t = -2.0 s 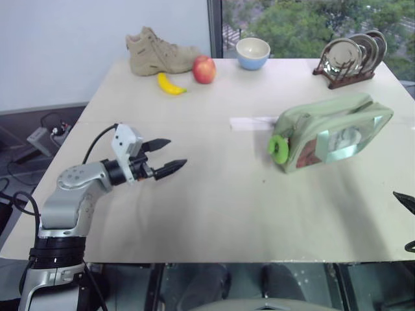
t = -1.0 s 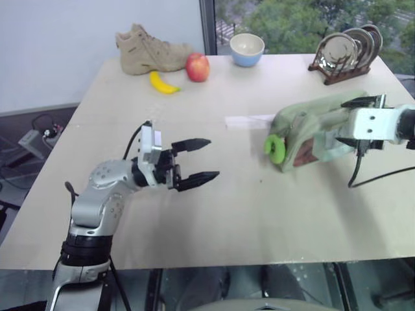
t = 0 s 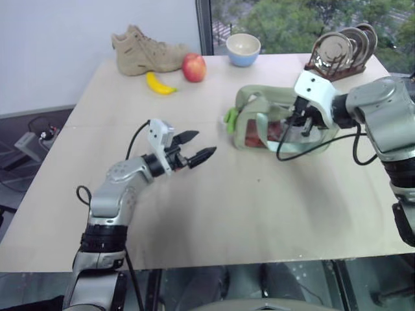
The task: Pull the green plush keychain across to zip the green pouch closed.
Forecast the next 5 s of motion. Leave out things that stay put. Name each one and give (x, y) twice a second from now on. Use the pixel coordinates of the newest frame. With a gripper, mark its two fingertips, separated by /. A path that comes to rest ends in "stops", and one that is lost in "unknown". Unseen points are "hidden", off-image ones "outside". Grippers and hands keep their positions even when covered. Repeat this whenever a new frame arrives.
green zippered pouch: (286, 119) (277, 118) (274, 118) (272, 117) (266, 117) (262, 118) (262, 119) (262, 119) (264, 120) stops
green plush ring keychain: (231, 121) (223, 120) (217, 109) (207, 89) (238, 84) (229, 86) (224, 86) (224, 86) (225, 87) (219, 89) (206, 122)
left gripper: (199, 132)/(217, 148) (201, 119)/(223, 135) (201, 105)/(219, 119) (197, 96)/(204, 100) (226, 80)/(231, 95) (211, 92)/(221, 113) (209, 112)/(221, 130) (211, 119)/(226, 135) (220, 125)/(224, 128) stops
right gripper: (287, 110)/(283, 121) (278, 112)/(273, 121) (275, 112)/(271, 120) (273, 112)/(269, 120) (268, 112)/(264, 120) (265, 112)/(261, 120) (265, 112)/(261, 120) (265, 112)/(261, 120) (267, 111)/(261, 123) (270, 88)/(259, 108) (262, 91)/(254, 110)

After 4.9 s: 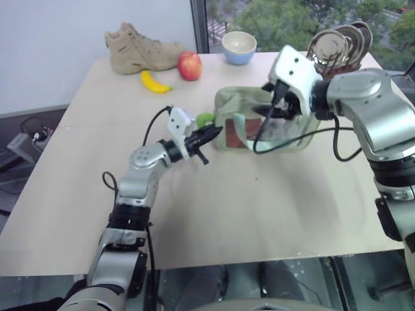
green plush ring keychain: (206, 122) (207, 118) (208, 118) (209, 109) (219, 75) (253, 81) (253, 81) (253, 82) (255, 81) stops
left gripper: (219, 125)/(223, 128) (210, 125)/(220, 138) (198, 113)/(211, 123) (200, 99)/(211, 108) (217, 67)/(221, 77) (248, 77)/(253, 100) (226, 102)/(235, 117) (214, 116)/(225, 124) (219, 118)/(226, 123) (223, 121)/(227, 123) (224, 122)/(228, 125)
right gripper: (261, 87)/(252, 110) (266, 104)/(261, 111) (266, 104)/(261, 111) (266, 105)/(261, 113) (264, 105)/(260, 112) (263, 105)/(258, 112) (263, 106)/(258, 113) (264, 102)/(258, 110) (266, 79)/(257, 92) (267, 61)/(255, 77) (259, 70)/(252, 80)

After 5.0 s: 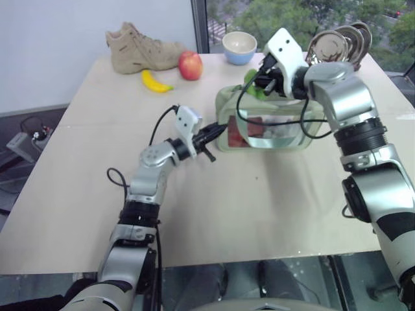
green plush ring keychain: (256, 84) (258, 85) (258, 86) (259, 88) (256, 88) (239, 83) (222, 77) (231, 80) (235, 83) (237, 83) (243, 75)
right gripper: (259, 70)/(252, 80) (265, 69)/(251, 79) (246, 66)/(240, 70) (244, 71)/(240, 75) (250, 75)/(245, 79) (275, 59)/(271, 63) (300, 43)/(296, 47) (257, 54)/(252, 57) (236, 66)/(231, 71) (232, 71)/(228, 76) (240, 67)/(236, 71)

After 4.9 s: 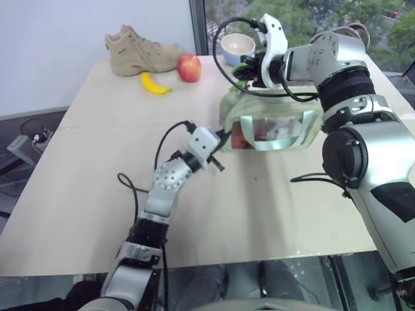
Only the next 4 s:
green plush ring keychain: (240, 77) (255, 66) (287, 44) (331, 64) (348, 106) (334, 100) (329, 109) (329, 124) (319, 149)
left gripper: (228, 129)/(231, 132) (228, 123)/(232, 124) (225, 120)/(229, 122) (226, 119)/(229, 121) (225, 122)/(229, 124) (222, 122)/(226, 124) (220, 121)/(226, 123) (219, 121)/(228, 123) (196, 135)/(209, 146)
right gripper: (236, 69)/(232, 74) (255, 58)/(252, 62) (289, 39)/(285, 42) (334, 58)/(330, 61) (349, 102)/(344, 104) (338, 94)/(333, 95) (336, 102)/(325, 106) (337, 117)/(320, 125) (366, 147)/(334, 163)

